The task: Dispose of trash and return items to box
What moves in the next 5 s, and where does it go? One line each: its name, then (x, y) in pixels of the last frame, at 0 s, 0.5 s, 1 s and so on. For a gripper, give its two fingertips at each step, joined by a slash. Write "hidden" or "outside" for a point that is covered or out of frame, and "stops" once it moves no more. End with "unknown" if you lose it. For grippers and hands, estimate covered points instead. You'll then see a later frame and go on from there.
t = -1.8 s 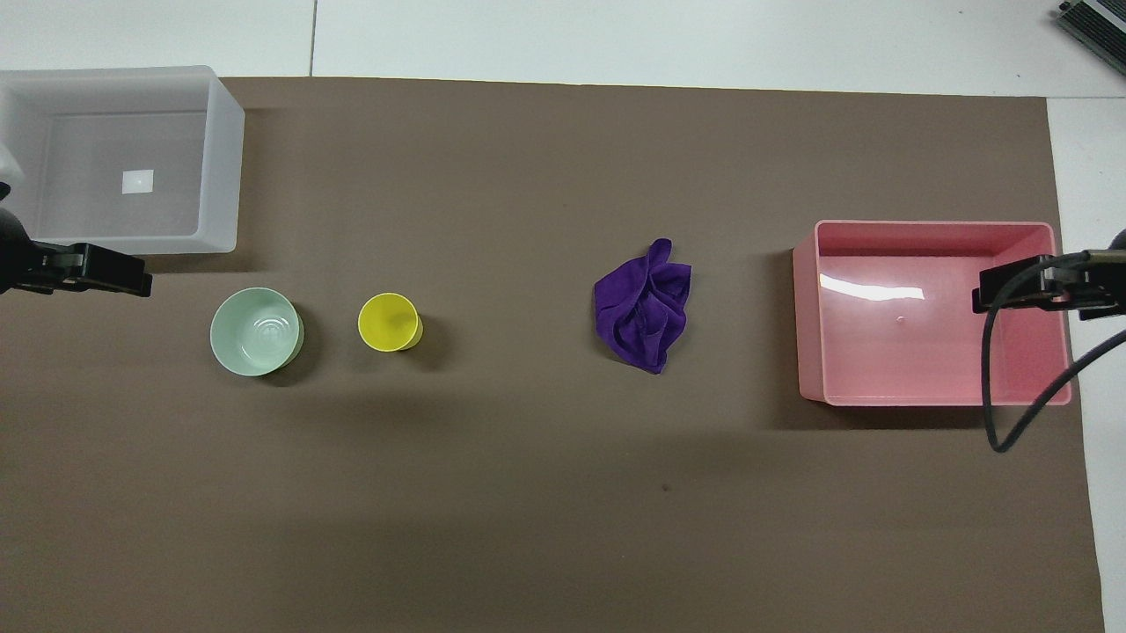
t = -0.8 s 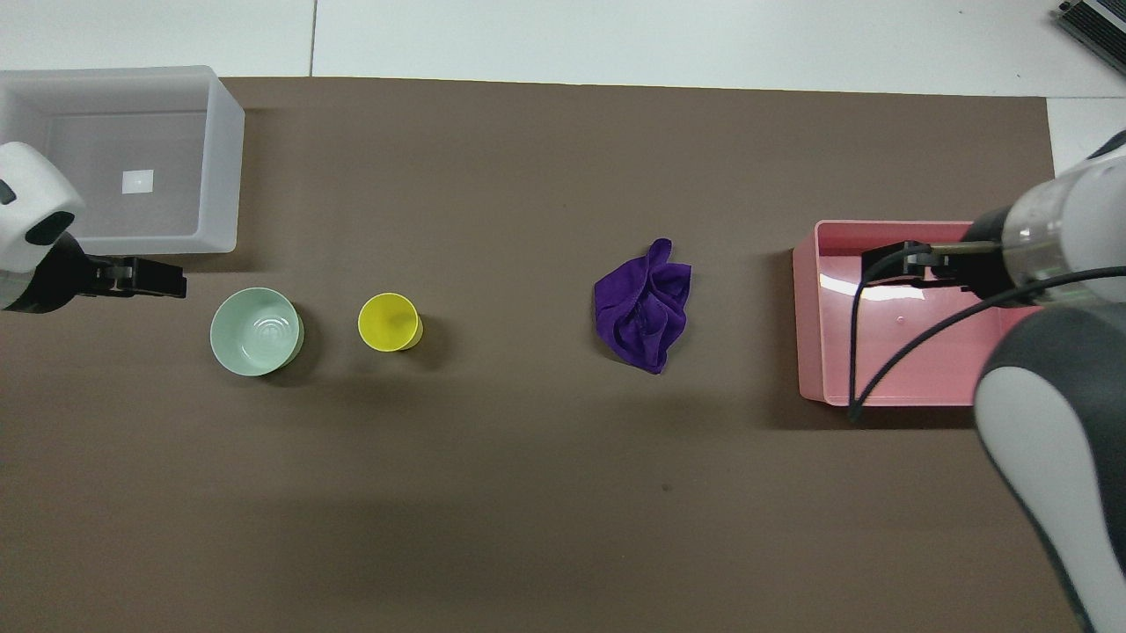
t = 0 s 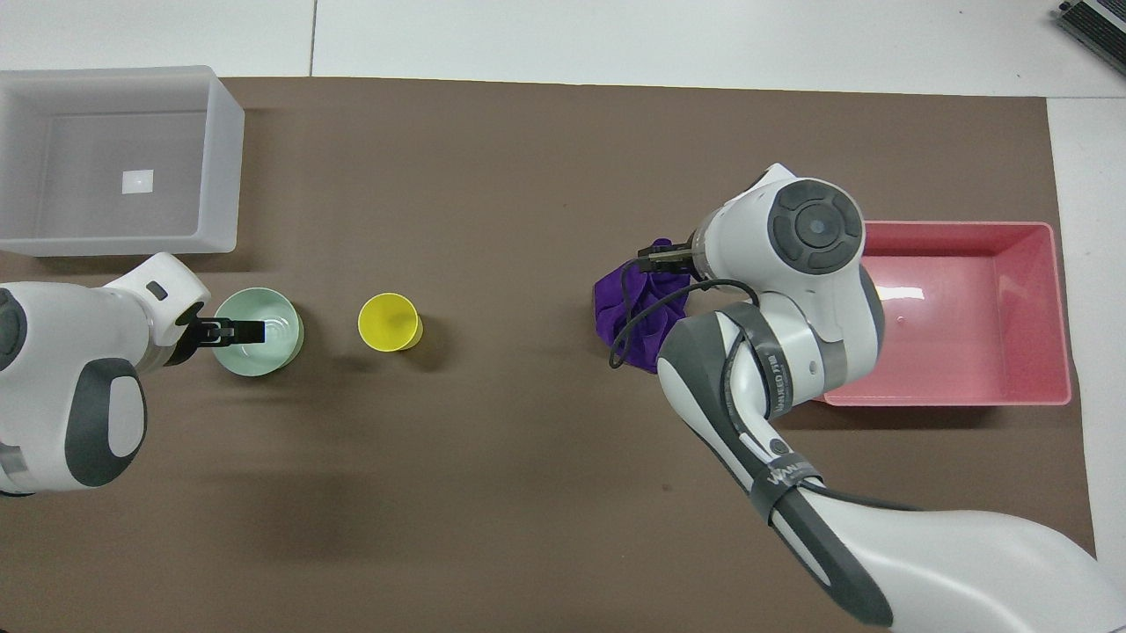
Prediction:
mint green bowl: (255, 331) (255, 331) (254, 322) (195, 271) (128, 201) (105, 165) (123, 167) (138, 176) stops
purple cloth: (642, 308) (642, 308) (647, 307) (673, 300) (741, 281) (867, 273) (939, 295) (908, 319) (893, 327) stops
robot's left gripper: (253, 327)/(188, 328) (251, 335)/(211, 336) (223, 326)/(220, 326) (145, 275)/(142, 275) (70, 202)/(67, 202) (52, 159)/(50, 159) (76, 172)/(73, 172) (99, 181)/(90, 182) (111, 143)/(42, 152) (217, 211)/(144, 213) (339, 279)/(272, 276)
robot's right gripper: (723, 260)/(658, 263) (683, 283)/(623, 289) (662, 302)/(630, 304) (658, 306)/(652, 306) (730, 277)/(723, 276) (884, 253)/(876, 253) (951, 291)/(944, 291) (904, 317)/(898, 317) (931, 295)/(878, 296) (951, 276)/(874, 271) (1045, 274)/(952, 263)

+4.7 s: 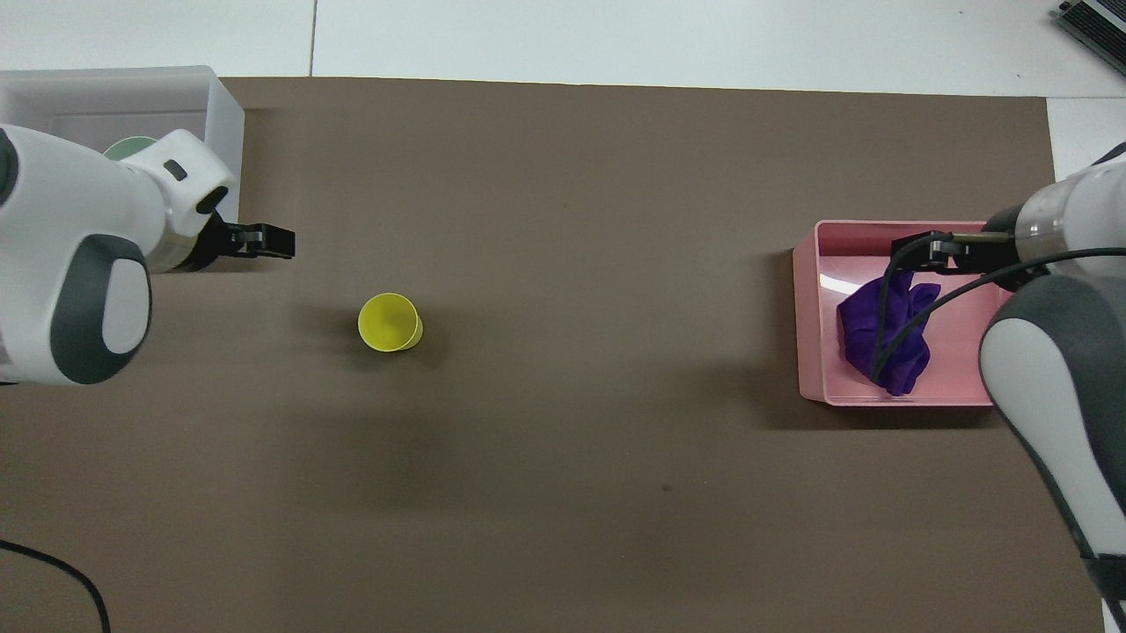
yellow cup: (391, 322) (391, 322) (391, 319) (356, 292) (210, 211) (117, 176) (109, 176) (125, 184) stops
robot's left gripper: (276, 244)/(205, 245) (370, 303)/(305, 298) (381, 320)/(361, 320) (342, 292)/(339, 292) (165, 205)/(163, 205) (58, 166)/(55, 167) (81, 177)/(79, 178) (104, 178)/(82, 181) (113, 156)/(41, 156) (179, 214)/(98, 206) (130, 242)/(30, 230)
robot's right gripper: (977, 272)/(894, 264) (1078, 289)/(981, 276) (1101, 299)/(998, 290) stops

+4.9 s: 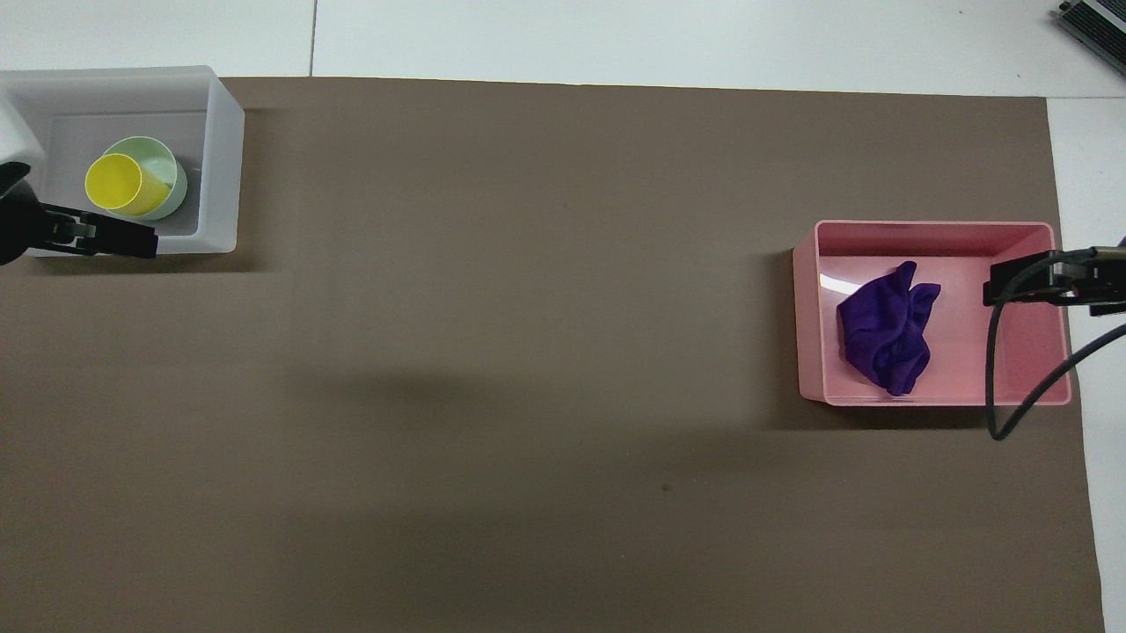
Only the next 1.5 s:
robot's left gripper: (140, 242)/(43, 230) (120, 278)/(19, 267) (114, 271)/(13, 264) (114, 271)/(13, 265)

